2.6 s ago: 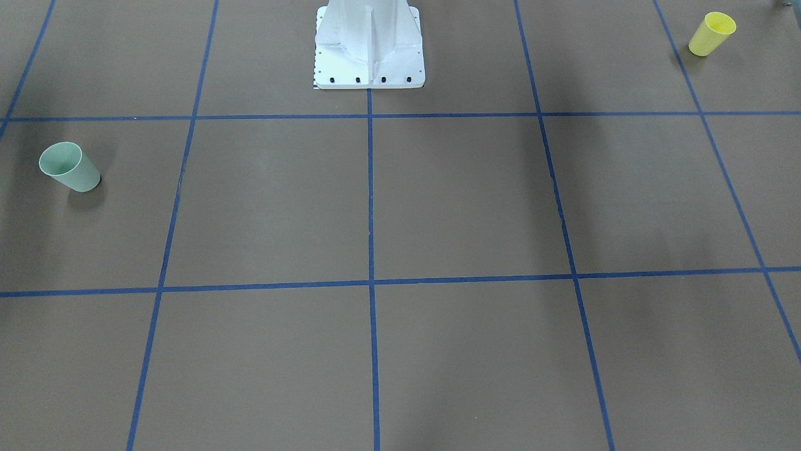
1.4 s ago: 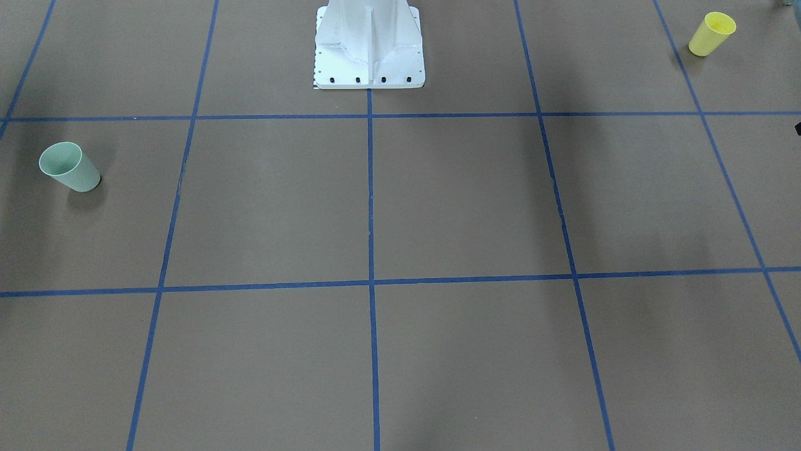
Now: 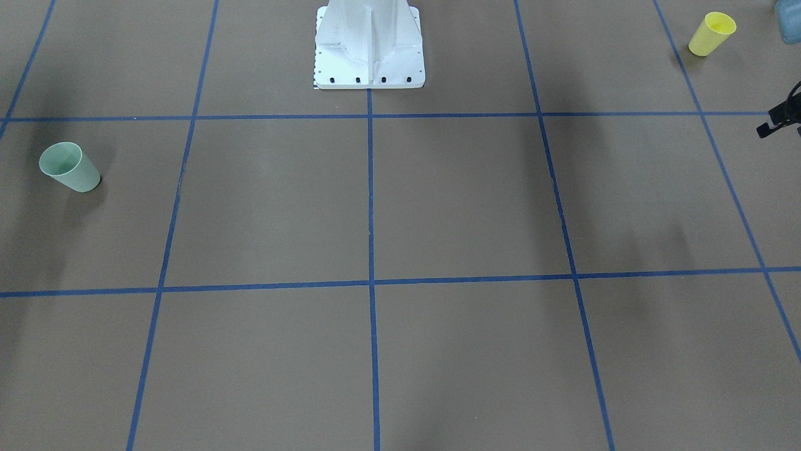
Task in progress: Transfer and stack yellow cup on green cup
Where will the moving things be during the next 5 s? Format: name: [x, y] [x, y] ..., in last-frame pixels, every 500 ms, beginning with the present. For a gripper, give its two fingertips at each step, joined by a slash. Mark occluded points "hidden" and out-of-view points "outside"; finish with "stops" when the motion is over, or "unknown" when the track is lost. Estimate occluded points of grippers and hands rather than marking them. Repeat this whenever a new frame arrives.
robot's left gripper: [794, 135]/[757, 135] [745, 139]/[713, 155] [738, 121]/[712, 148] [723, 97]/[713, 132] [721, 63]/[727, 98] [710, 34]/[726, 65] [697, 22]/[718, 49] stops
robot's right gripper: outside outside outside outside [1, 186]/outside [8, 188]/outside [8, 187]/outside [9, 185]/outside stops

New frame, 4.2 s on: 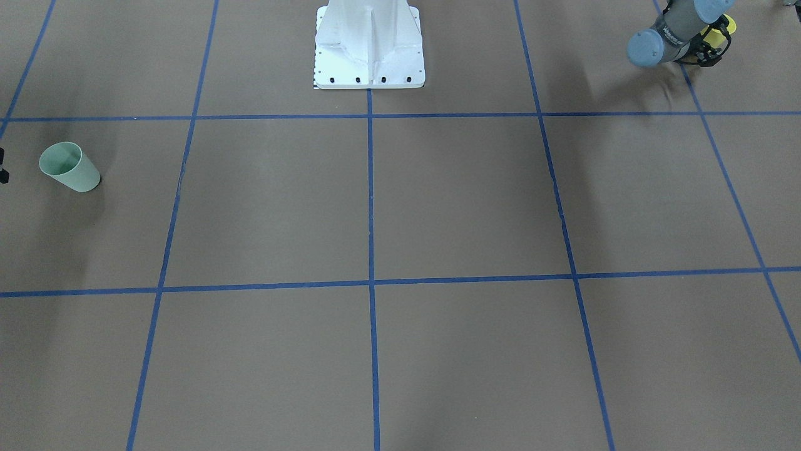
yellow cup: [715, 34] [722, 31] [729, 29] [743, 25] [754, 48] [755, 104] [757, 161] [687, 212] [568, 248] [434, 252] [381, 233]
robot's left gripper: [695, 25]/[716, 50] [696, 28]/[716, 53] [703, 29]/[718, 47] [734, 24]/[749, 42] [779, 31]/[787, 53] [788, 76]/[785, 100] [765, 151]/[754, 176] [696, 213]/[676, 234] [577, 259]/[544, 266] [440, 261]/[408, 255] [362, 244]/[334, 227]
robot's right gripper: [9, 182]/outside [9, 181]/outside [10, 180]/outside [11, 178]/outside [11, 178]/outside [12, 179]/outside [16, 192]/outside [17, 204]/outside [20, 210]/outside [28, 213]/outside [54, 211]/outside

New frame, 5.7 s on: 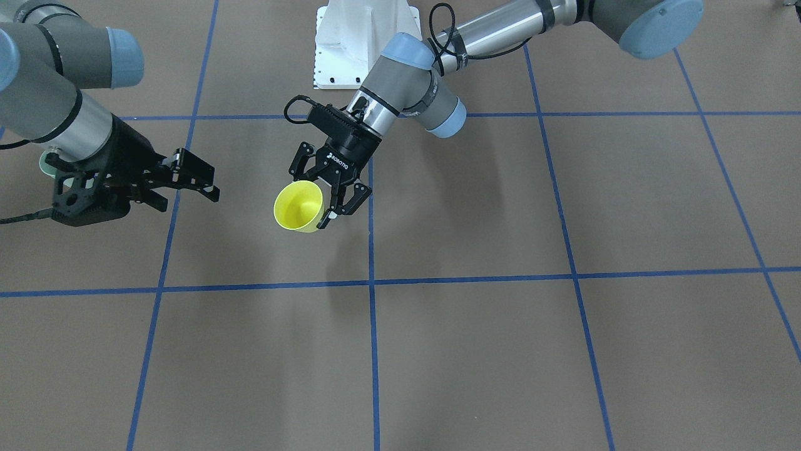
yellow cup: [302, 205] [309, 198] [316, 191] [319, 185] [317, 182] [315, 179] [314, 176] [312, 173] [313, 171] [316, 169] [308, 169]
robot's left gripper: [318, 227]/[292, 206] [322, 222]/[295, 201] [331, 212]/[306, 190] [328, 206]/[303, 184] [327, 200]/[303, 179] [326, 198]/[303, 178] [325, 196]/[302, 175] [325, 195]/[303, 174] [323, 192]/[301, 172] [323, 192]/[301, 172] [329, 192]/[299, 164]
robot's right gripper: [218, 200]/[170, 209] [254, 186]/[207, 196] [274, 181]/[227, 192] [292, 175]/[245, 186] [300, 171]/[254, 182] [307, 169]/[262, 179] [309, 172]/[274, 181] [313, 174]/[285, 182] [313, 178]/[293, 184] [309, 179]/[299, 182] [296, 187]/[291, 189]

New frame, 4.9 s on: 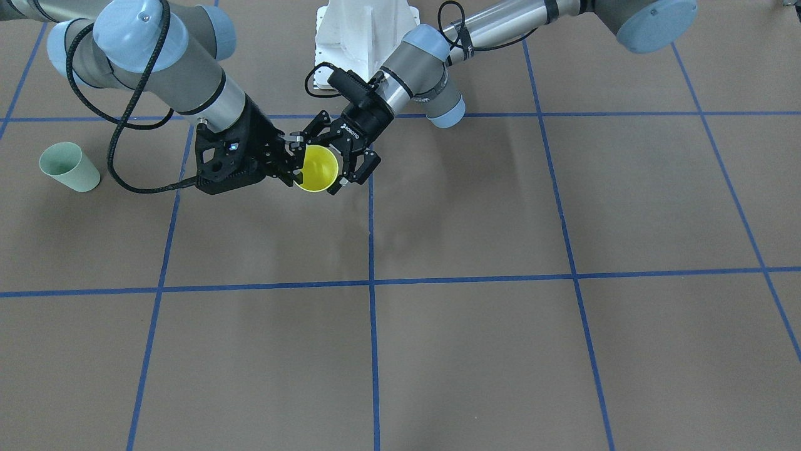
yellow cup: [318, 167] [258, 180] [198, 194] [126, 185] [45, 157] [25, 160] [21, 160] [41, 144] stops
robot's left gripper: [327, 192]/[299, 166] [329, 191]/[298, 162] [327, 188]/[296, 159] [364, 235]/[325, 208] [428, 304]/[382, 283] [493, 344]/[444, 329] [536, 353]/[487, 340] [542, 353]/[493, 341] stops
robot's right gripper: [302, 184]/[295, 186] [270, 201]/[268, 202] [199, 209]/[197, 210] [86, 192]/[84, 192] [12, 154]/[10, 153] outside outside [10, 144]/[8, 144] stops

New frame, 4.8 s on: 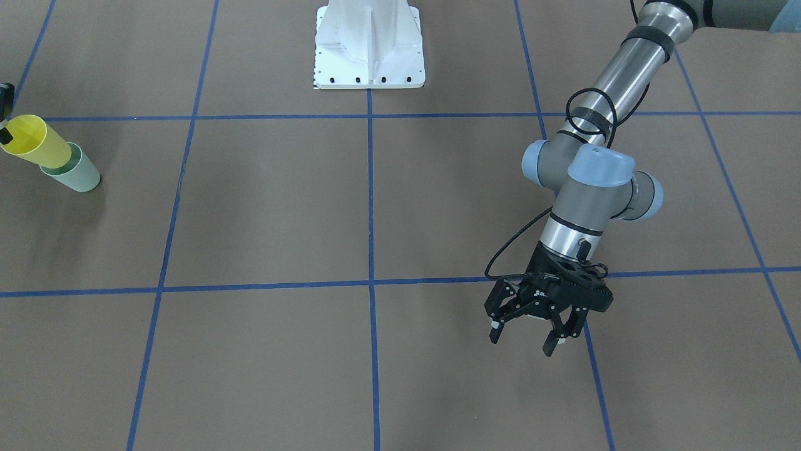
yellow cup: [38, 142] [41, 144] [51, 152] [63, 160] stops
robot's left gripper: [543, 353]/[494, 340] [543, 352]/[494, 340] [545, 352]/[496, 340] [545, 351]/[497, 339] [579, 357]/[530, 346] [679, 377]/[622, 365] [788, 361]/[725, 353] outside outside outside outside
robot's right gripper: [10, 146]/[8, 146] [14, 147]/[12, 147] [17, 149]/[15, 149] [32, 147]/[2, 151] [50, 162]/[4, 170] [32, 208]/outside outside outside outside outside outside

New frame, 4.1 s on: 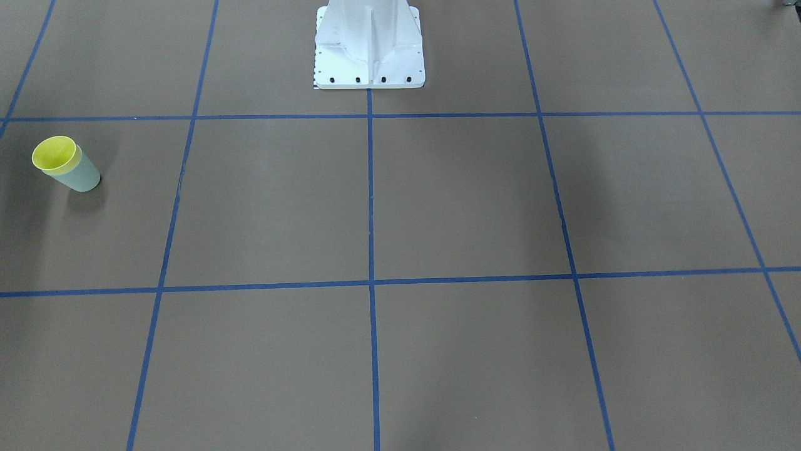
robot's left gripper: outside outside outside outside outside outside outside/[798, 132] outside/[798, 133] outside/[797, 132] outside/[793, 133] outside/[786, 132]

